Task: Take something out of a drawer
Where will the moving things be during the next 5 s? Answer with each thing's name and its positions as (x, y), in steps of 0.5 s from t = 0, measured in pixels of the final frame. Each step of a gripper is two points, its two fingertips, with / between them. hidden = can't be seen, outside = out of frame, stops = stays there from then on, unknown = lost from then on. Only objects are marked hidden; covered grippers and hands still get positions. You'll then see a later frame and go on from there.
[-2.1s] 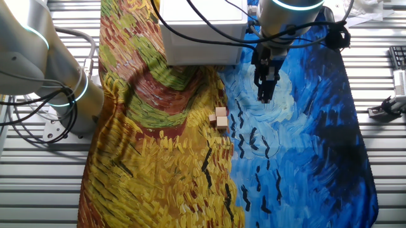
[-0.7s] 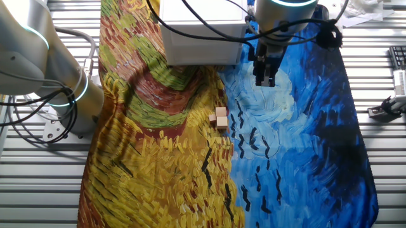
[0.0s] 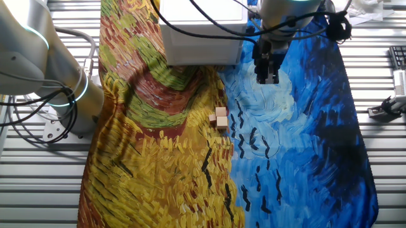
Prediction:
gripper: (260, 80)/(260, 80) (261, 63)/(261, 63) (264, 40)/(264, 40) (260, 26)/(260, 26) (258, 24)/(258, 24) (258, 24)/(258, 24) (258, 24)/(258, 24) (257, 14)/(257, 14) (258, 7)/(258, 7) outside outside

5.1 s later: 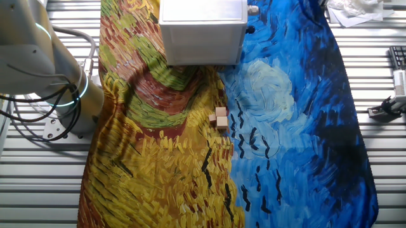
gripper: outside outside outside/(257, 7) (257, 0)/(258, 10) (257, 2)/(258, 12) (256, 6)/(257, 12) (256, 7)/(256, 12) (255, 5)/(255, 15) (255, 7)/(255, 17) stops

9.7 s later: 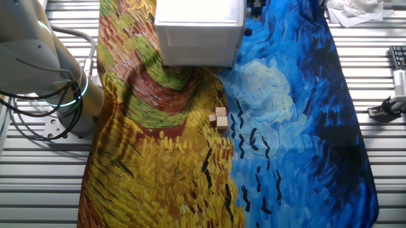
white plastic drawer with knob: (203, 17) (203, 17) (203, 17) (203, 17) (203, 17) (203, 17) (204, 17) (206, 17) (208, 17) (210, 17) (213, 17)
gripper: (254, 13)/(254, 19) (254, 12)/(254, 18) (253, 13)/(254, 18) (253, 13)/(254, 18) (253, 13)/(253, 19) (253, 13)/(254, 18) (253, 13)/(254, 18) (256, 11)/(257, 17) (257, 11)/(258, 17) (258, 11)/(259, 16) (262, 10)/(262, 16)

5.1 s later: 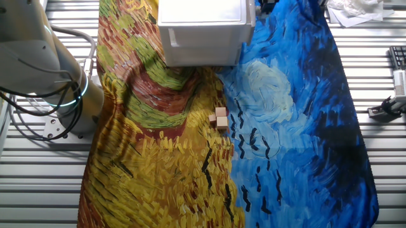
white plastic drawer with knob: (214, 17) (217, 17) (221, 17) (226, 17) (232, 16) (235, 17) (238, 17) (241, 17) (243, 17) (244, 18) (247, 17)
white plastic cabinet: (202, 30) (203, 30) (203, 30) (203, 30) (205, 30) (207, 30) (208, 30) (210, 30) stops
gripper: (262, 10)/(263, 16) (265, 10)/(266, 15) (269, 10)/(270, 15) (273, 11)/(274, 16) (279, 11)/(280, 16) (282, 10)/(283, 16) (284, 11)/(286, 16) (287, 11)/(288, 16) (289, 11)/(290, 16) (290, 11)/(292, 17) (292, 10)/(294, 16)

